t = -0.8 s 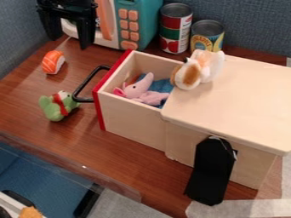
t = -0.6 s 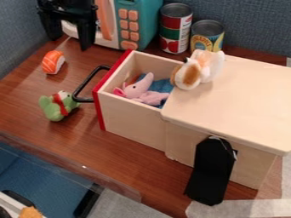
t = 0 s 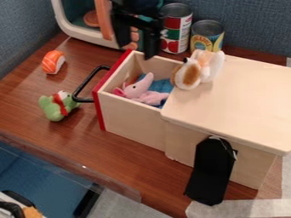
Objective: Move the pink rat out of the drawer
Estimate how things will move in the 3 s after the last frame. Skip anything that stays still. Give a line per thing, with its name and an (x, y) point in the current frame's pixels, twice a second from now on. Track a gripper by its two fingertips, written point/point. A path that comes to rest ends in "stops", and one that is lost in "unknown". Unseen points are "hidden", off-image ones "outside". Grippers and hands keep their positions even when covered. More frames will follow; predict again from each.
pink plush rat: (141, 92) (141, 92) (141, 93) (122, 71) (91, 36) (78, 33) (74, 52)
white and brown plush dog: (198, 70) (201, 72) (205, 75) (205, 76) (203, 74) stops
black robot gripper: (123, 47)/(149, 59) (145, 65)/(169, 81) (142, 76)/(158, 87) (120, 59)/(132, 67) (85, 22)/(96, 28) (70, 20)/(80, 25) (67, 41)/(77, 44)

